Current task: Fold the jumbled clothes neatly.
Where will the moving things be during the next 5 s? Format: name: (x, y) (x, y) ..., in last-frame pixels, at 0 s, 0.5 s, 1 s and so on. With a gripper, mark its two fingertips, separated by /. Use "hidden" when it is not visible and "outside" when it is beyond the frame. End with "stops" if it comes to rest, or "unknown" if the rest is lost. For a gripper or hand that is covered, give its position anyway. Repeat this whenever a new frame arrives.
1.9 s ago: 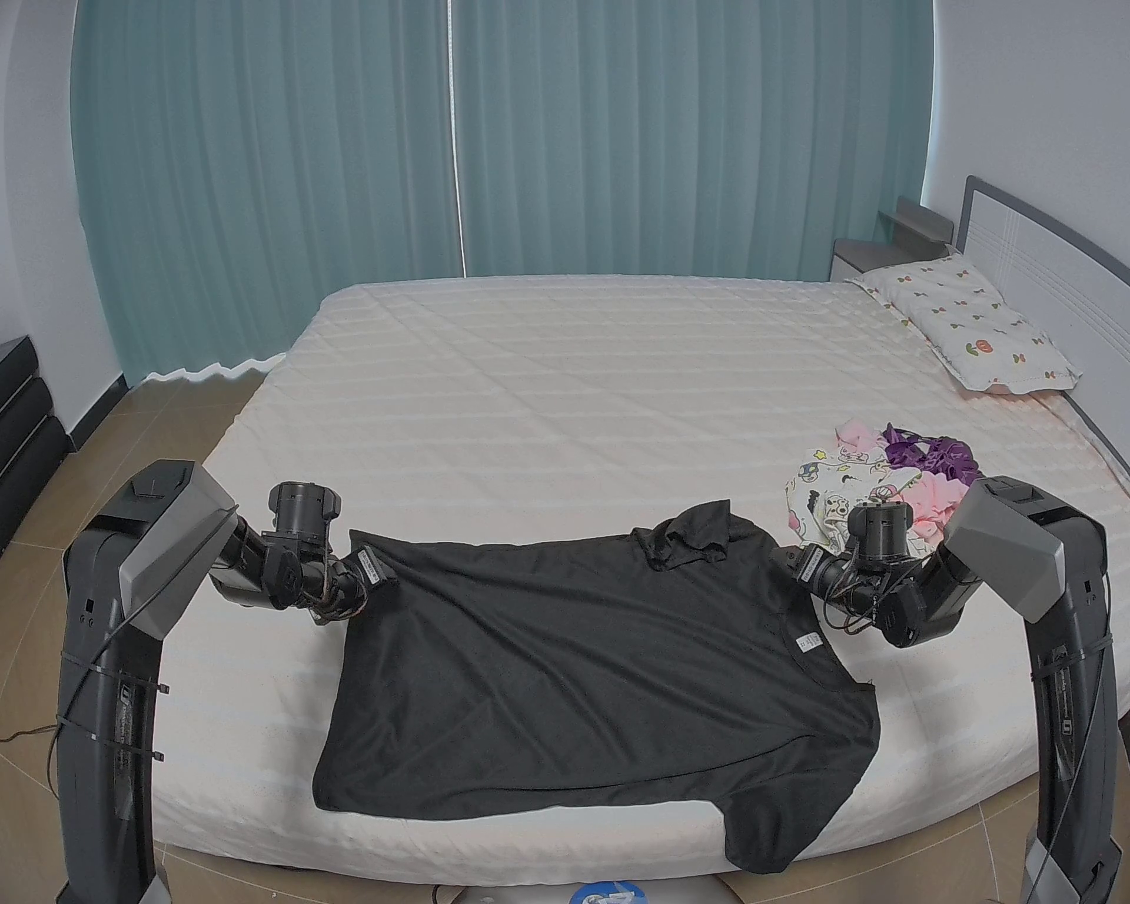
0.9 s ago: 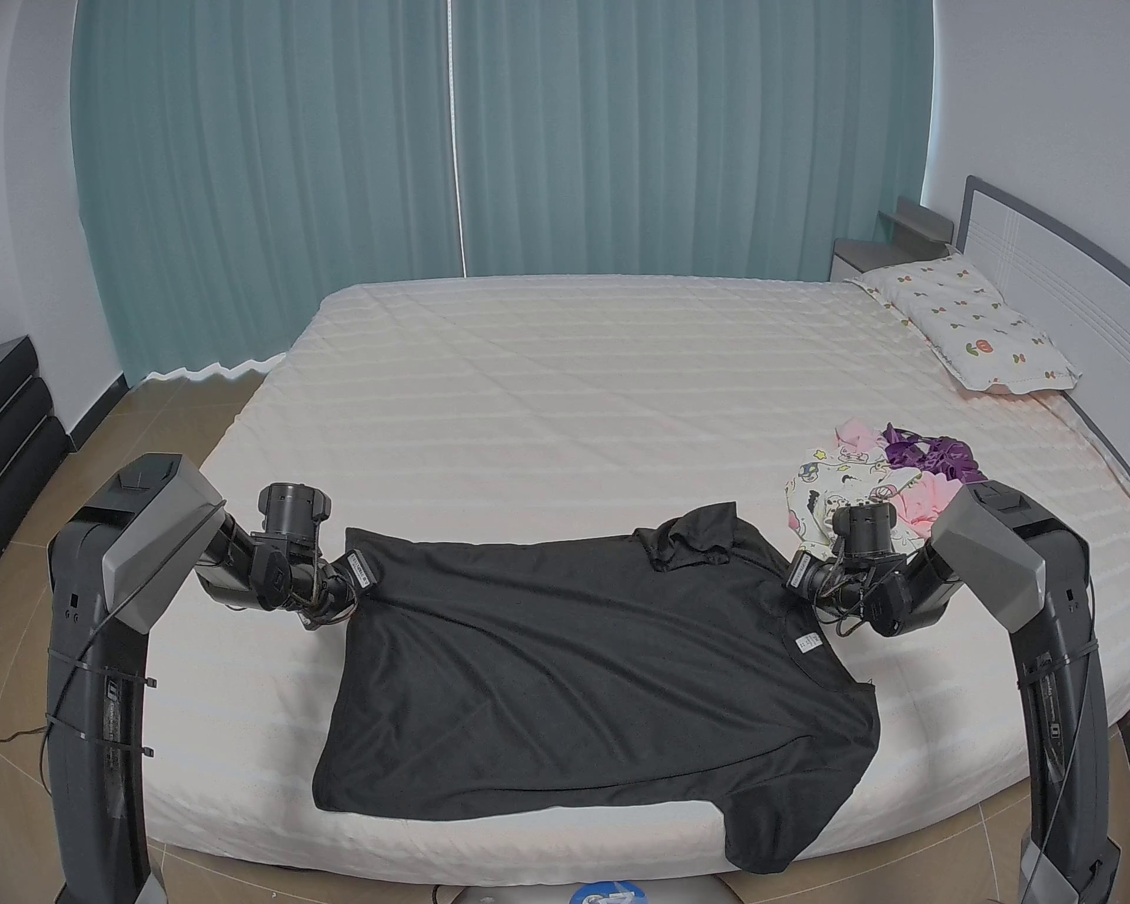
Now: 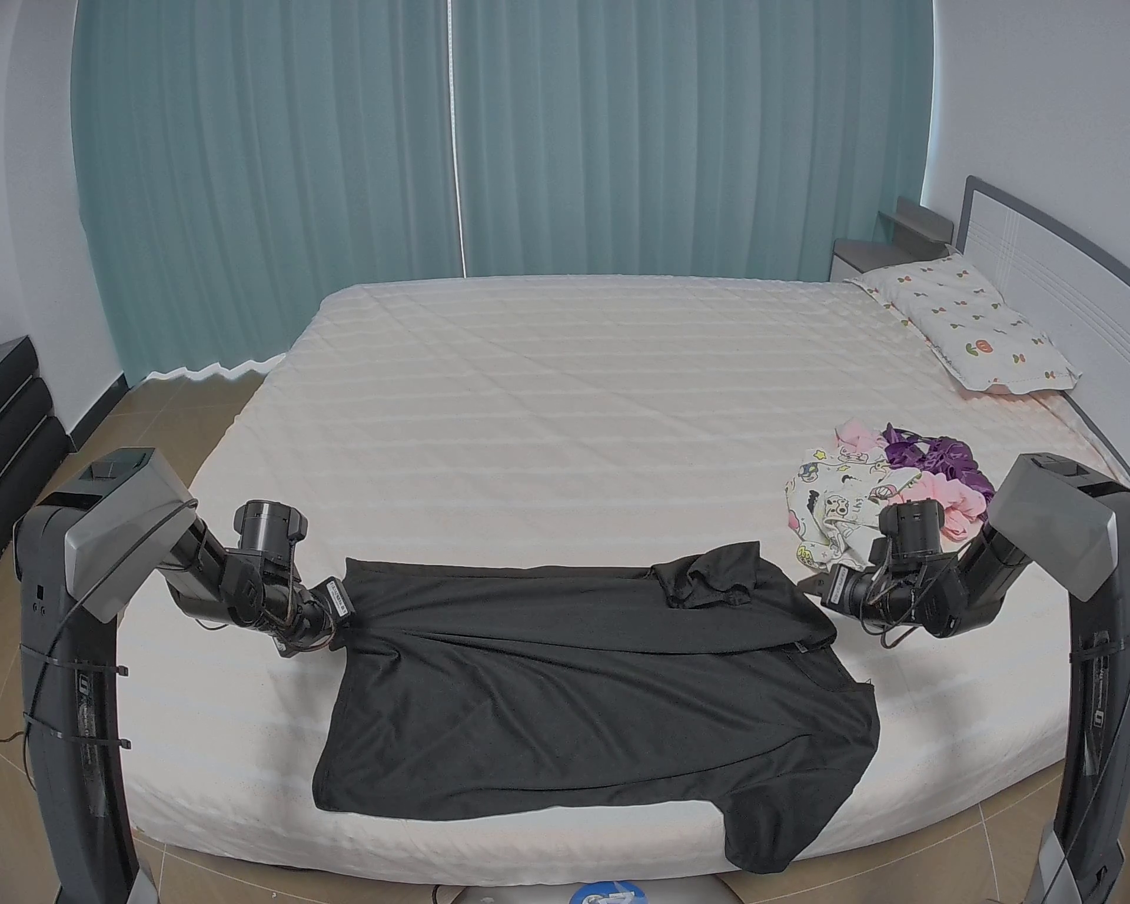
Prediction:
robot's right gripper: (795, 573)/(846, 597) (707, 535)/(755, 581) (686, 542)/(733, 586) (702, 419)/(735, 471) (719, 456)/(759, 501) (718, 512)/(768, 549) (683, 521)/(739, 555) (664, 515)/(715, 553) (653, 425)/(692, 471) (677, 487)/(728, 519) (727, 498)/(777, 532)

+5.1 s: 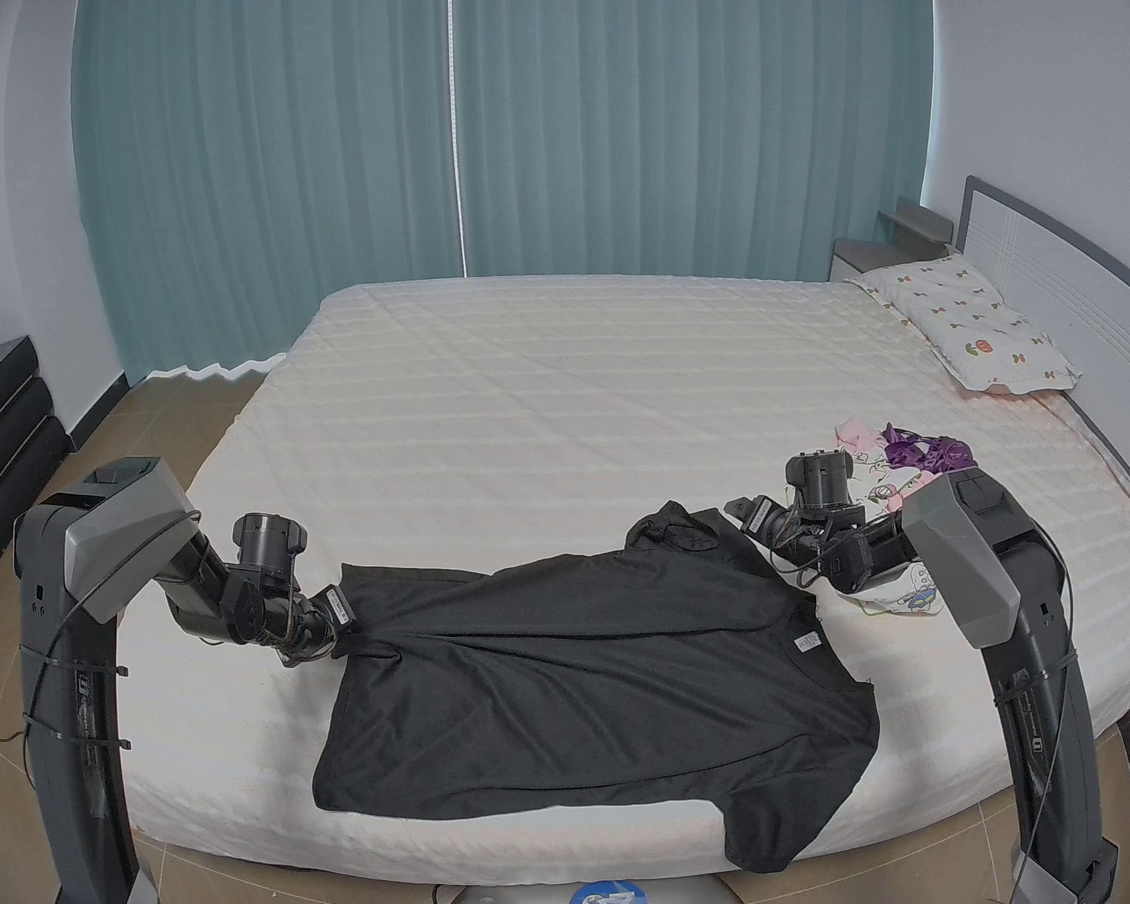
black T-shirt: (607, 683) (607, 683) (607, 683) (607, 683) (607, 683) (607, 683) (607, 678) (606, 660) (603, 649) (600, 659) (597, 669)
robot's left gripper: (344, 632)/(348, 629) (306, 602)/(358, 559) (334, 571)/(388, 533) (344, 584)/(394, 552) (364, 576)/(367, 573) (362, 570)/(366, 567) (359, 566)/(362, 564) (350, 505)/(354, 502) (354, 510)/(357, 508) (334, 542)/(386, 505) (328, 561)/(379, 514)
robot's right gripper: (734, 509)/(785, 542) (744, 514)/(796, 548) (741, 527)/(794, 559) (737, 533)/(790, 564) (726, 539)/(778, 568) (723, 525)/(774, 551) (744, 532)/(752, 536) (781, 449)/(784, 450) (794, 452)/(797, 454) (767, 461)/(812, 495) (793, 507)/(841, 544)

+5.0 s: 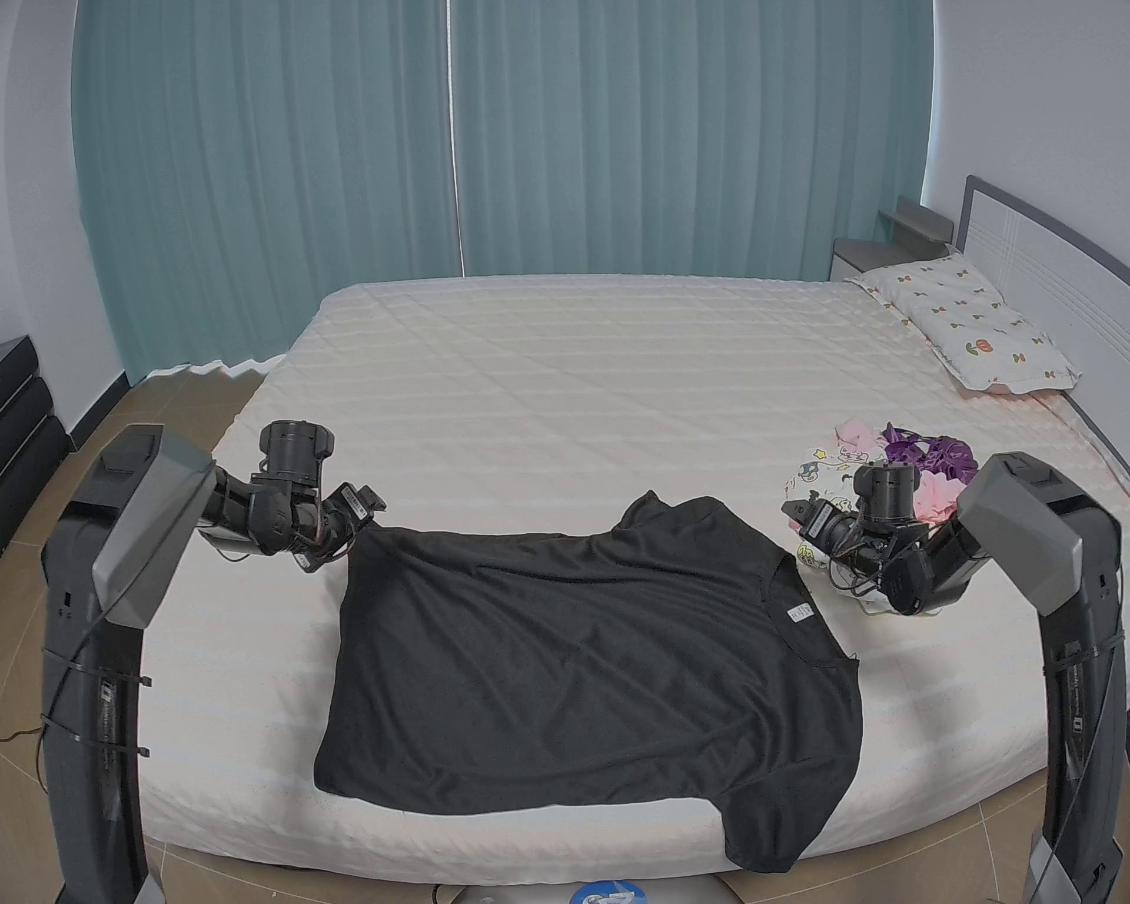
black T-shirt: (597, 669) (599, 651) (600, 632) (600, 632) (600, 632) (600, 630) (600, 628) (598, 624) (597, 620) stops
robot's left gripper: (328, 561)/(379, 514) (312, 664)/(364, 615) (309, 741)/(370, 703) (325, 743)/(385, 712) (341, 720)/(344, 718) (348, 716)/(351, 713) (346, 704)/(349, 701) (346, 700)/(349, 697) (341, 692)/(343, 688) stops
robot's right gripper: (793, 507)/(841, 544) (826, 550)/(872, 595) (837, 605)/(883, 650) (838, 608)/(885, 654) (835, 635)/(883, 677) (824, 679)/(876, 712) (809, 665)/(862, 698) (832, 651)/(835, 653) (820, 600)/(823, 602) (791, 578)/(811, 590) (800, 606)/(851, 637)

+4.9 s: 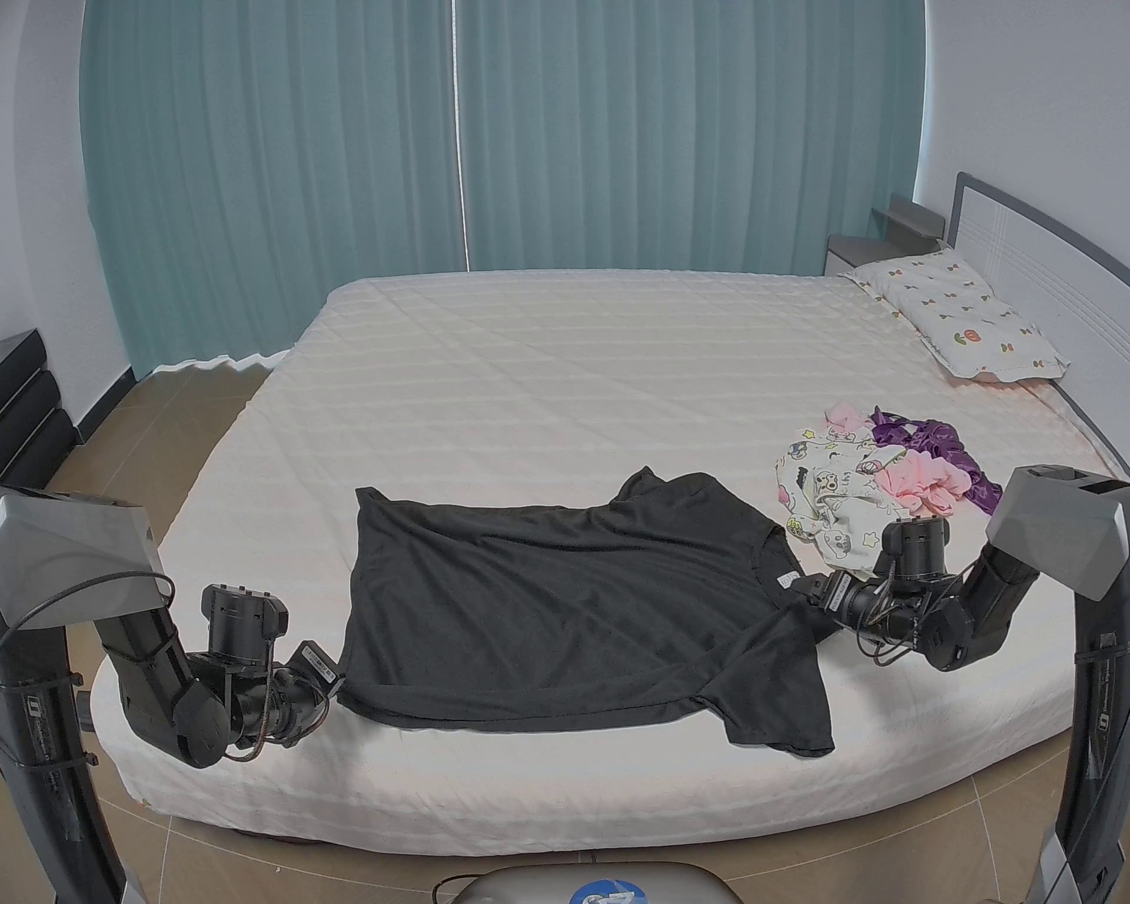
black T-shirt: (597, 613) (597, 613) (597, 613) (597, 613) (597, 613) (604, 621) (602, 627) (597, 643) (593, 654) (591, 661) (591, 645)
robot's left gripper: (339, 686)/(341, 683) (339, 686)/(341, 683) (339, 686)/(341, 683) (339, 686)/(342, 683) (338, 689)/(340, 685) (318, 677)/(321, 674) (315, 706)/(319, 704) (308, 747)/(312, 746) (293, 779)/(297, 778) (296, 807)/(301, 807) (302, 741)/(306, 741)
robot's right gripper: (799, 587)/(850, 619) (785, 677)/(841, 704) (777, 709)/(837, 731) (802, 719)/(811, 722) (838, 729)/(841, 730) (876, 753)/(879, 754) (882, 776)/(885, 777) (888, 801)/(892, 802) (887, 804)/(891, 804) (888, 806)/(891, 806) (886, 740)/(890, 741)

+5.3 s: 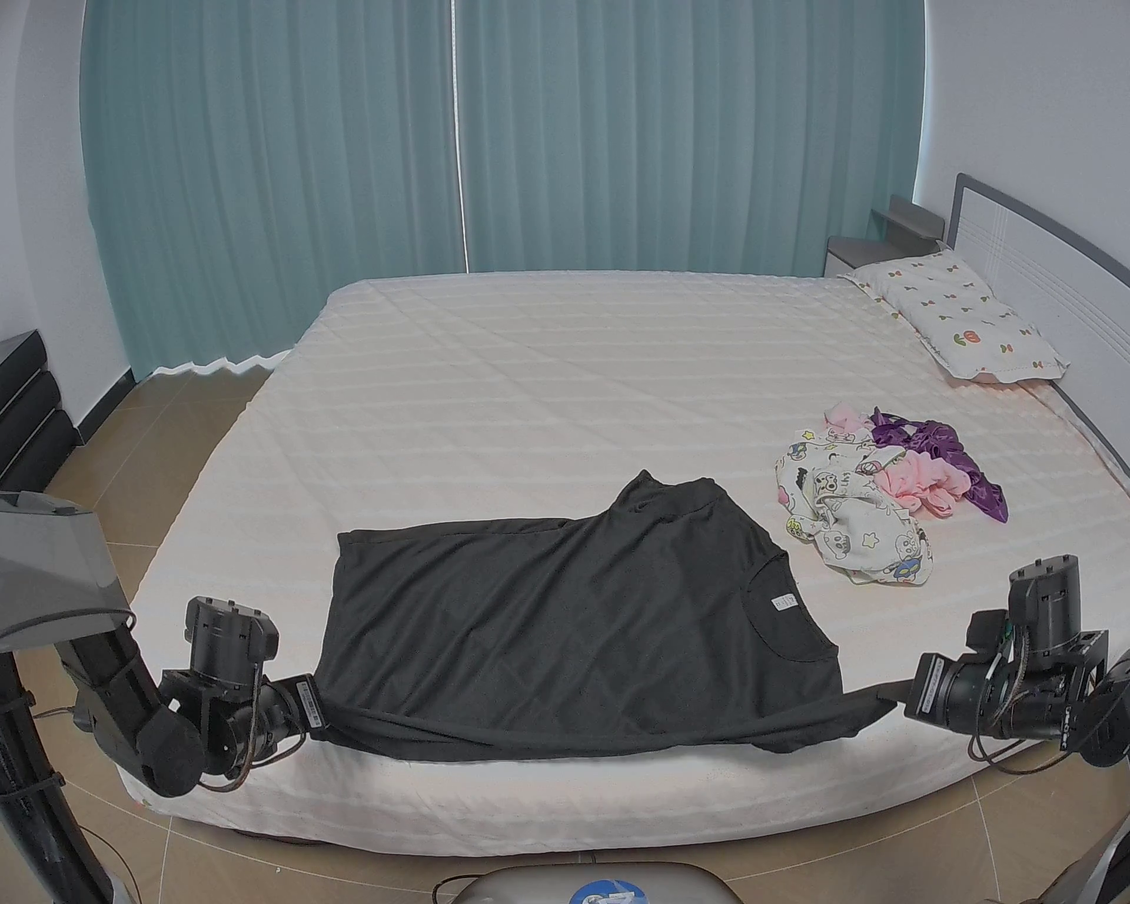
robot's left gripper: (295, 690)/(299, 689) (297, 669)/(301, 668) (316, 638)/(320, 636) (307, 637)/(311, 635) (298, 689)/(303, 687) (315, 635)/(319, 633) (336, 611)/(339, 609) (349, 621)/(353, 619) (326, 634)/(329, 632) (333, 629)/(336, 626) (334, 629)/(337, 626)
robot's right gripper: (885, 677)/(889, 678) (888, 642)/(891, 644) (871, 602)/(874, 603) (863, 588)/(866, 590) (903, 629)/(906, 631) (881, 590)/(884, 592) (840, 566)/(843, 568) (826, 583)/(829, 584) (827, 635)/(831, 636) (795, 634)/(856, 664) (776, 617)/(830, 655)

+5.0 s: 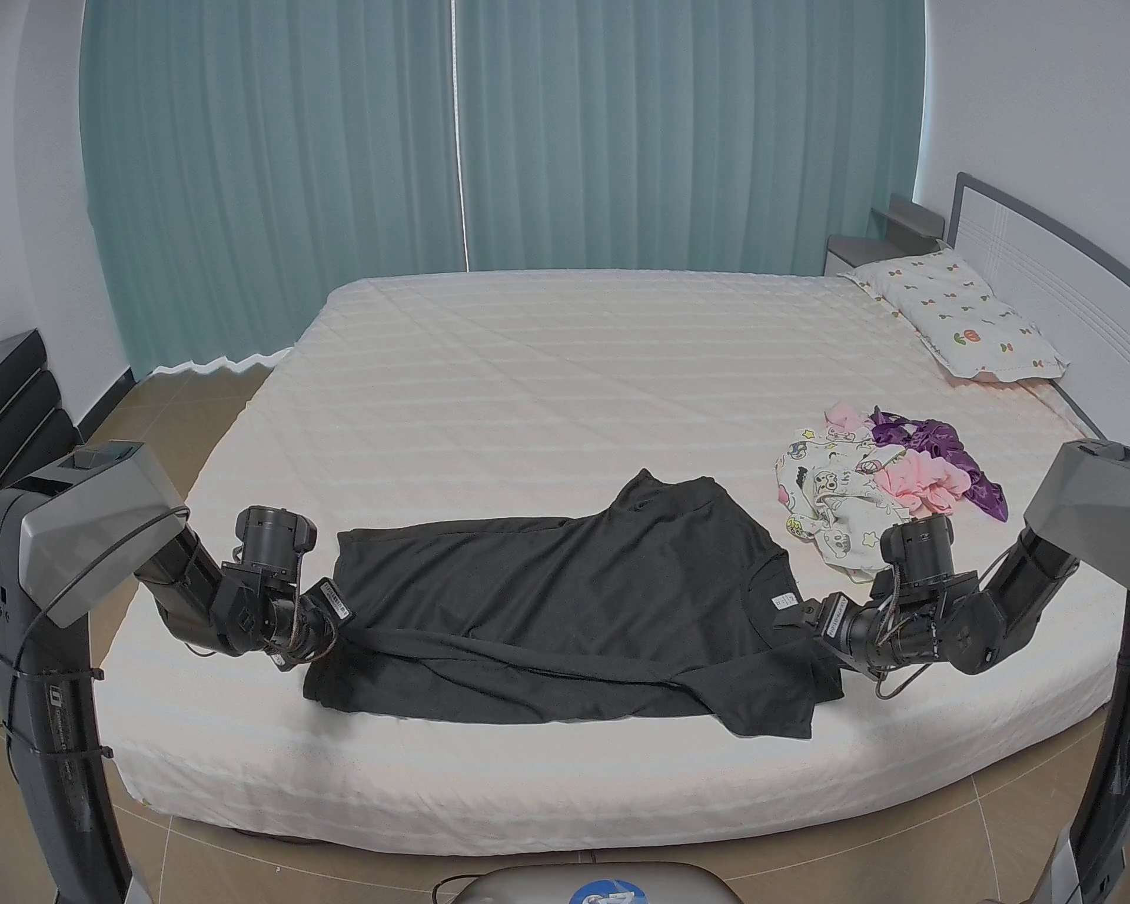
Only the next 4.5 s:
robot's left gripper: (334, 629)/(337, 626) (333, 629)/(336, 626) (333, 629)/(336, 626) (333, 629)/(336, 626) (333, 623)/(336, 620) (320, 631)/(323, 628) (295, 655)/(298, 652) (284, 681)/(288, 678) (300, 626)/(304, 624) (330, 605)/(334, 602)
robot's right gripper: (776, 617)/(830, 655) (774, 616)/(829, 643) (769, 630)/(817, 651) (807, 636)/(810, 637) (830, 582)/(832, 584) (844, 587)/(847, 589) (873, 607)/(876, 609) (886, 635)/(888, 637) (871, 602)/(873, 604) (834, 592)/(836, 594)

